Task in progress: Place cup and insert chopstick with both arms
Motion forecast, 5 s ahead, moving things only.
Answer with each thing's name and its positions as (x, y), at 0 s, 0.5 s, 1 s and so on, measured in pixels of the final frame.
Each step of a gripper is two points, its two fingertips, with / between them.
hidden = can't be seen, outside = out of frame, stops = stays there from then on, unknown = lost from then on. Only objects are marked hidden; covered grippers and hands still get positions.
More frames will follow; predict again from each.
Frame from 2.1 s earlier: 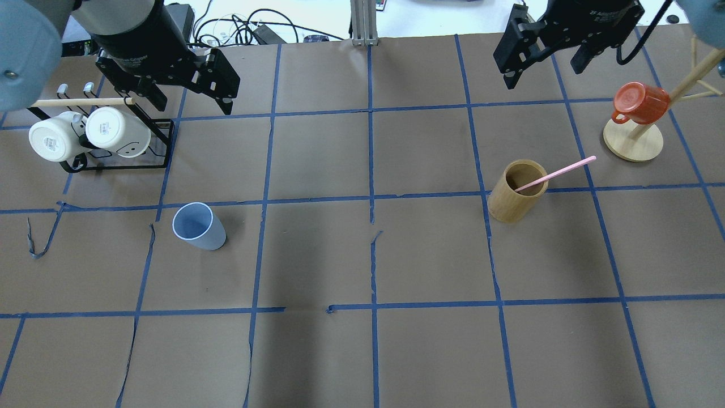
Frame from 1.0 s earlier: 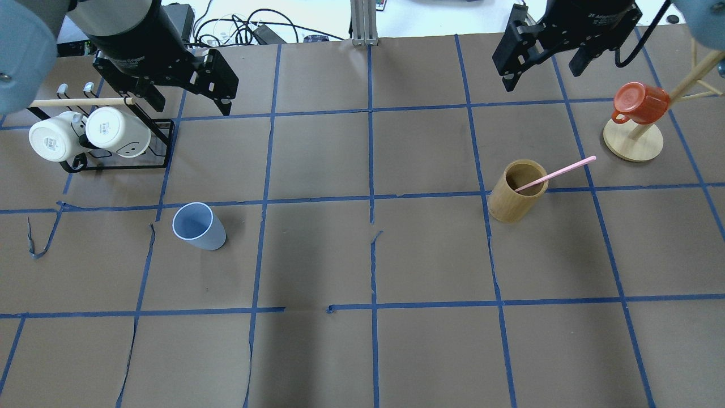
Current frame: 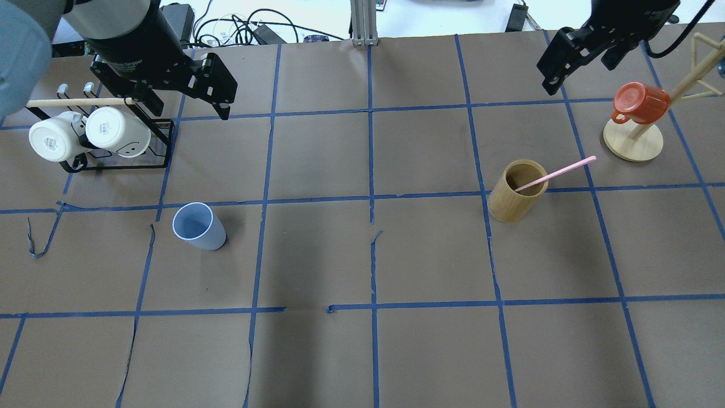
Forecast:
light blue cup: (199, 226) (199, 226) (199, 226) (199, 226) (199, 226) (199, 226) (199, 226) (199, 226) (199, 226) (206, 218) (260, 215)
robot's left gripper: (163, 112)/(224, 114) (163, 114)/(224, 116) (165, 118)/(225, 120) (165, 125)/(224, 127) (165, 130)/(224, 132) (166, 150)/(220, 153) (191, 183)/(235, 188) (195, 214)/(237, 219) (200, 232)/(223, 233) (214, 221)/(216, 221) (275, 205)/(278, 204)
robot's right gripper: (550, 89)/(605, 66) (550, 89)/(604, 66) (549, 91)/(603, 69) (548, 98)/(602, 75) (548, 104)/(600, 80) (546, 114)/(593, 86) (561, 122)/(603, 92) (578, 149)/(614, 117) (569, 165)/(599, 130) (571, 175)/(588, 136) (571, 181)/(581, 147)

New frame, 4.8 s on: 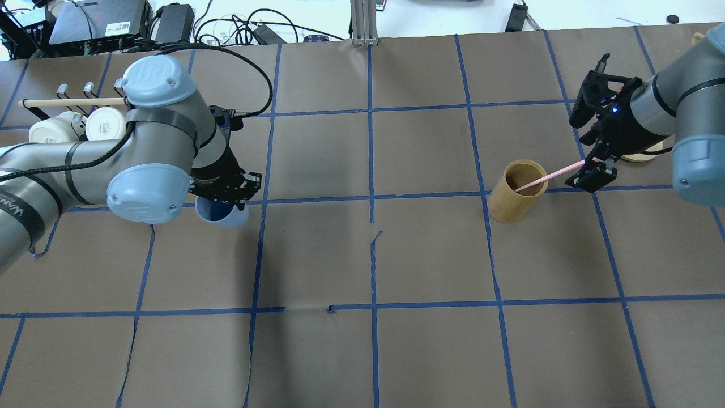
light blue cup: (222, 205) (305, 227) (353, 254) (363, 261) stops
pink chopstick: (551, 176) (551, 176) (552, 168) (552, 165) (543, 160) (544, 153) (547, 146) (483, 161) (409, 208) (381, 239) (372, 248)
bamboo holder cup: (518, 190) (518, 190) (523, 170) (523, 170) (514, 172) (514, 171) (522, 168) stops
robot's left gripper: (239, 206)/(241, 205) (321, 221)/(323, 221) (367, 251)/(370, 251) (380, 261)/(382, 261) (368, 241)/(391, 238) (315, 183)/(366, 178) (233, 163)/(290, 161) (168, 141)/(230, 135) (159, 141)/(221, 134) stops
robot's right gripper: (571, 181)/(584, 143) (571, 174)/(576, 156) (574, 163)/(576, 159) (575, 159)/(577, 155) (578, 147)/(580, 143) (575, 145)/(577, 141) (592, 126)/(595, 123) (511, 142)/(515, 139) (419, 199)/(424, 196) (380, 239)/(385, 236) (374, 245)/(379, 242)

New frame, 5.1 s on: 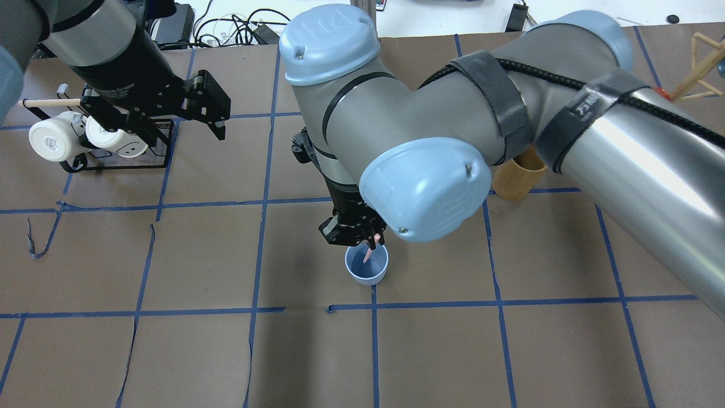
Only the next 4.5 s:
pink chopstick: (372, 248) (372, 251) (372, 259) (372, 267) (373, 276) stops
robot's right gripper: (374, 244)/(378, 241) (373, 245)/(377, 242) (364, 240)/(383, 228) (373, 196)/(413, 170) (449, 115)/(506, 93) (514, 90)/(576, 76) (522, 87)/(585, 73) (521, 87)/(584, 74) (522, 85)/(584, 70) (519, 83)/(581, 66)

